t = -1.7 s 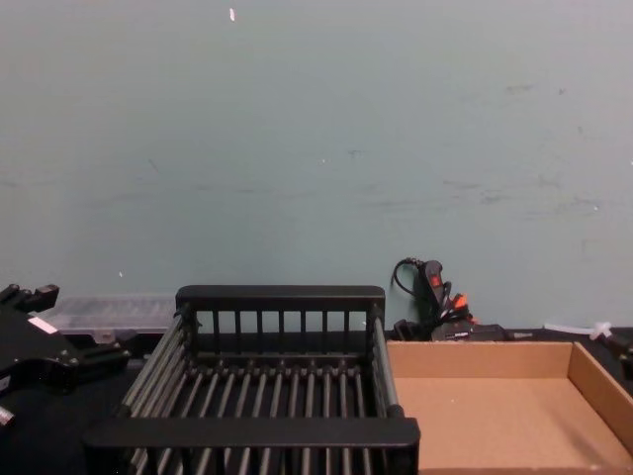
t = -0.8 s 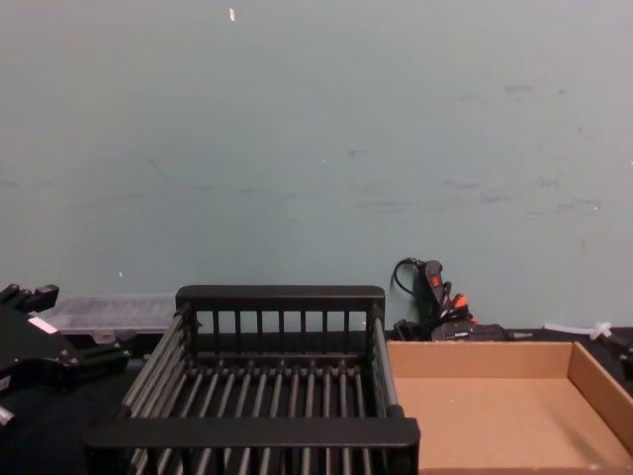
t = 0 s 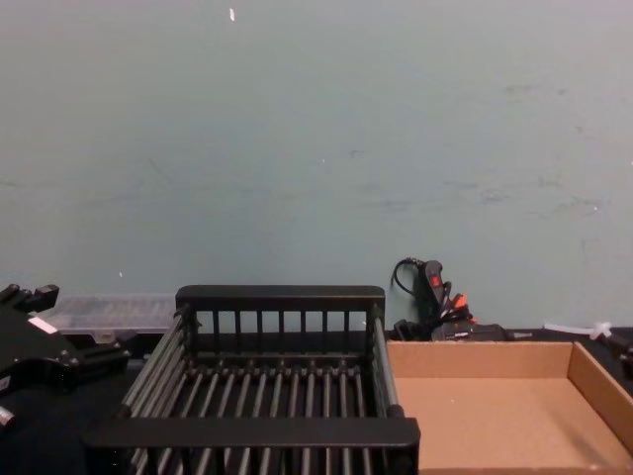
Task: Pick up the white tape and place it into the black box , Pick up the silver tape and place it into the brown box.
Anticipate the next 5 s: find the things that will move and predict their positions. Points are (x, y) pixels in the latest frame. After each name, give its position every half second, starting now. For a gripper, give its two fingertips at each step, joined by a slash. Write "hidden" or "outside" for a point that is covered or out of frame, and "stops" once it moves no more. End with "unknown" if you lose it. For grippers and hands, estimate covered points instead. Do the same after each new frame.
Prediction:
robot's right gripper: (613, 332)/outside (612, 331)/outside (607, 327)/outside (599, 332)/outside (603, 384)/outside outside outside outside outside stops

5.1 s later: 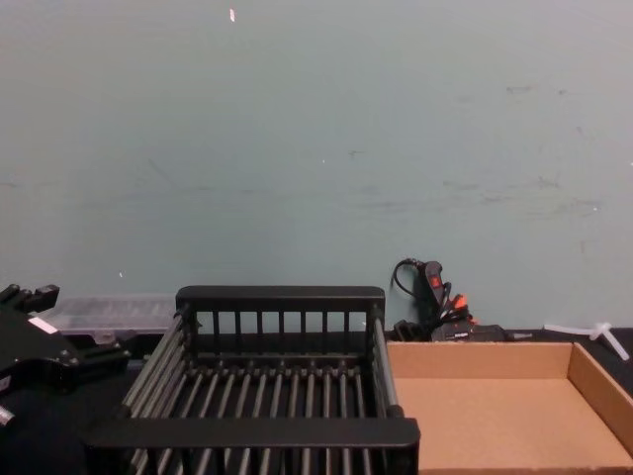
silver tape roll: hidden hidden hidden hidden (582, 447) (560, 381) (528, 350) (504, 378) (502, 392) (507, 403) (511, 413)
robot's right gripper: outside outside outside outside (606, 417)/(617, 412) (574, 341)/(586, 337) (543, 316)/(554, 314) (518, 346)/(529, 343) (517, 360)/(527, 357) (504, 361)/(535, 352) (489, 364)/(550, 349)

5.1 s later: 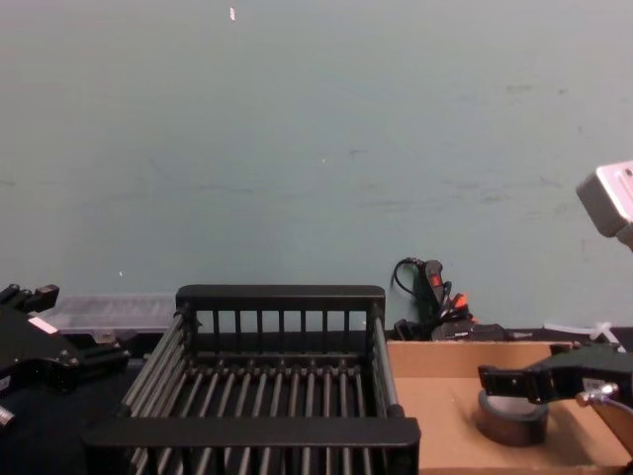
robot's right gripper: (486, 365)/(553, 348) (486, 365)/(553, 348) (491, 338)/(559, 322) (506, 352)/(575, 329) (502, 435)/(567, 391) outside outside outside outside outside outside

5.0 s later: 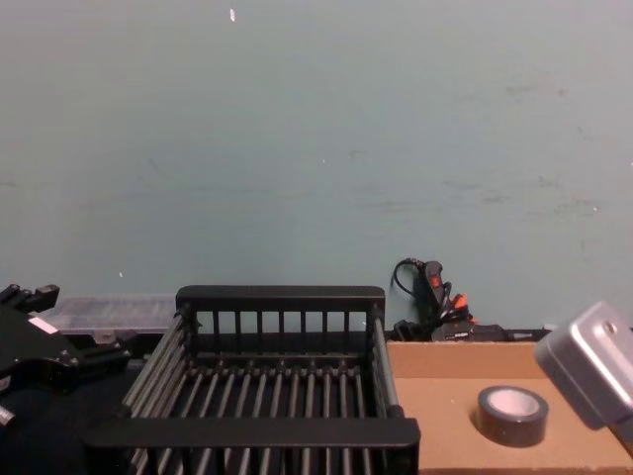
white tape roll: hidden hidden hidden hidden hidden (388, 473) (370, 417) (348, 346) (323, 300) (303, 312) (297, 347)
robot's right gripper: outside outside outside outside outside (428, 473)/(436, 468) (416, 365)/(423, 360) (383, 290)/(391, 287) (360, 256)/(368, 254) (338, 275)/(345, 273) (330, 298)/(338, 296)

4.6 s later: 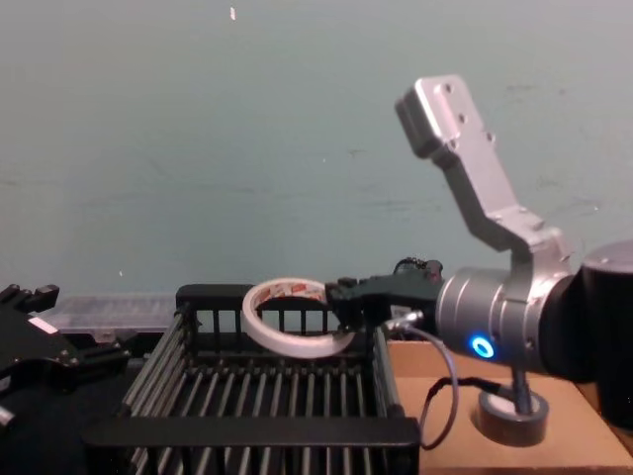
white tape roll: (299, 318) (297, 354) (295, 391) (294, 413) stops
robot's right gripper: (335, 285)/(342, 283) (331, 298)/(338, 296) (318, 299)/(346, 291) (302, 303)/(361, 286) (302, 297)/(371, 279) (378, 226)/(449, 217) (474, 240)/(546, 229) (511, 320)/(583, 305) (515, 340)/(587, 324) stops

